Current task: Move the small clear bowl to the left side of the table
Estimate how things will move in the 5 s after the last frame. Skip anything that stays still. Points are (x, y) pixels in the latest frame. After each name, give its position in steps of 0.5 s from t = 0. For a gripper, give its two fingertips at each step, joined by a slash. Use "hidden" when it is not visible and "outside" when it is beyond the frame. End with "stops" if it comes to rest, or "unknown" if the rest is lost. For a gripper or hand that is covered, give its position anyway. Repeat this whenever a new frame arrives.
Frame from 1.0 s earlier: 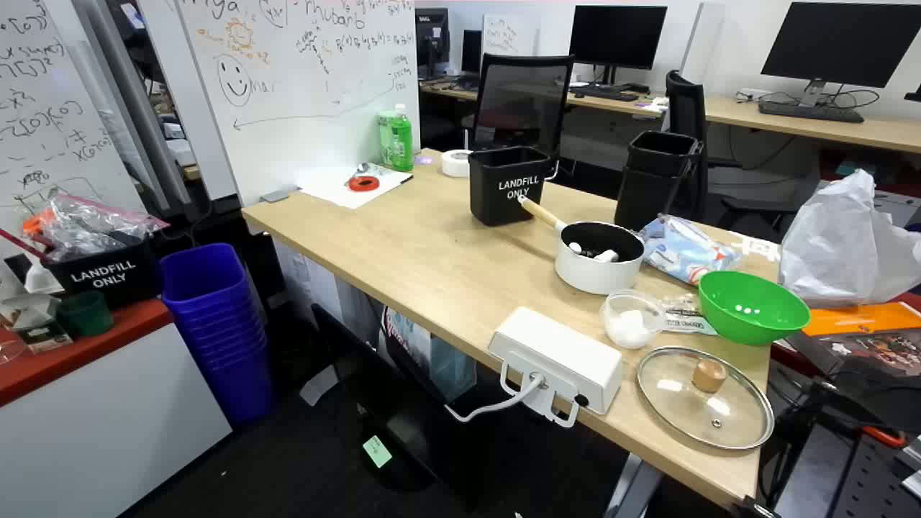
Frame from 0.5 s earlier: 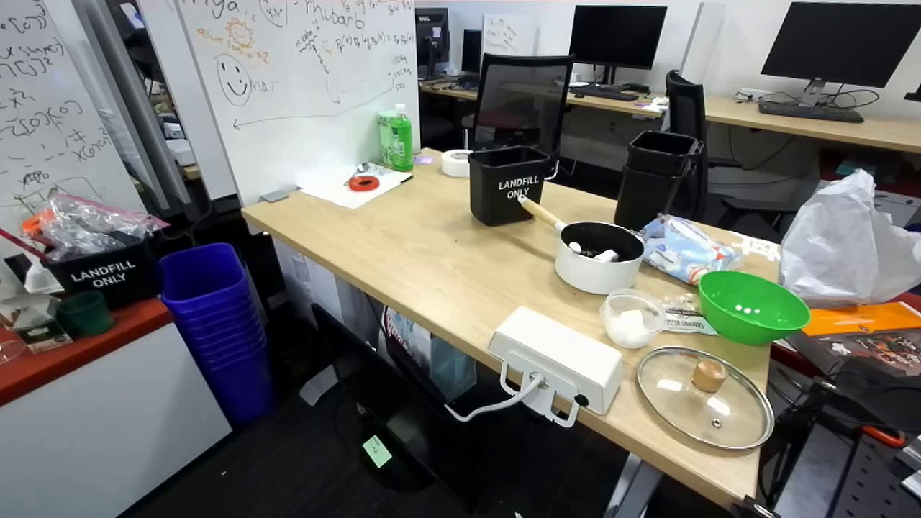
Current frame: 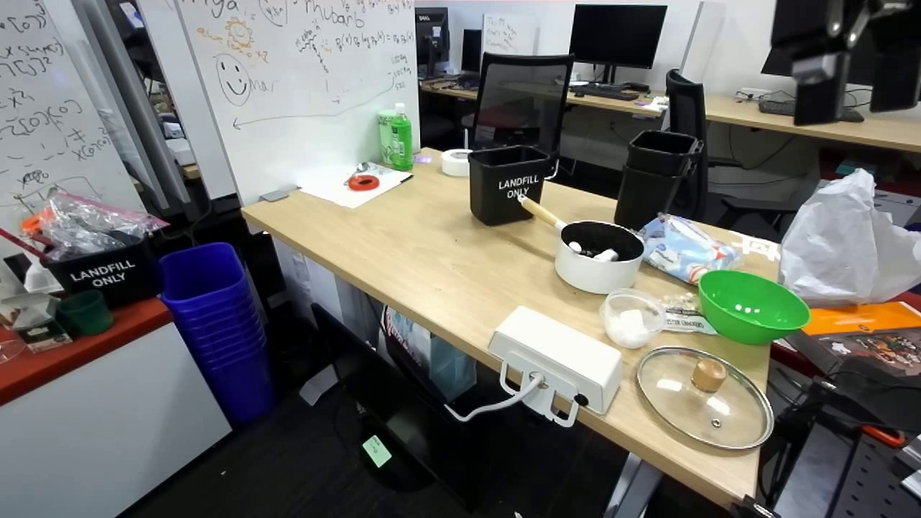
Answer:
gripper: (881, 110)/(815, 122) outside/(840, 145) (903, 161)/(806, 191) (873, 202)/(772, 227) (831, 215)/(732, 233) (727, 265)/(646, 258) (729, 281)/(647, 271) (718, 286)/(640, 274) (681, 310)/(614, 292) (647, 310)/(589, 289) (633, 300)/(580, 279)

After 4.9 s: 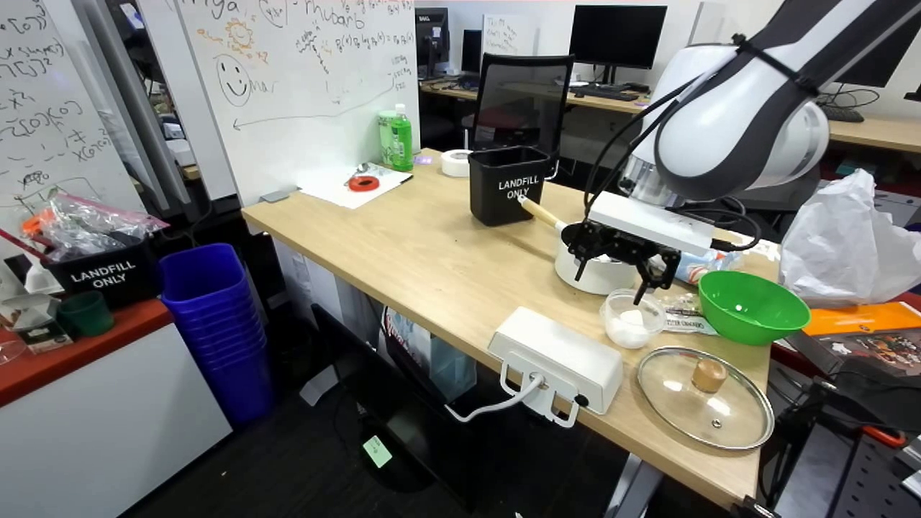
small clear bowl with white contents: (633, 318) (633, 318) (636, 318) (638, 318) (635, 315) (593, 294) (551, 272) (515, 249) (501, 251) (494, 259) (492, 262)
gripper: (634, 300)/(580, 279) (631, 304)/(580, 285) (618, 305)/(587, 294) (609, 301)/(605, 299) (614, 302)/(609, 301) (577, 273)/(573, 271) (525, 255)/(521, 254) (493, 240)/(489, 240) (480, 247)/(476, 246) (471, 257)/(468, 256) (483, 262)/(460, 261)

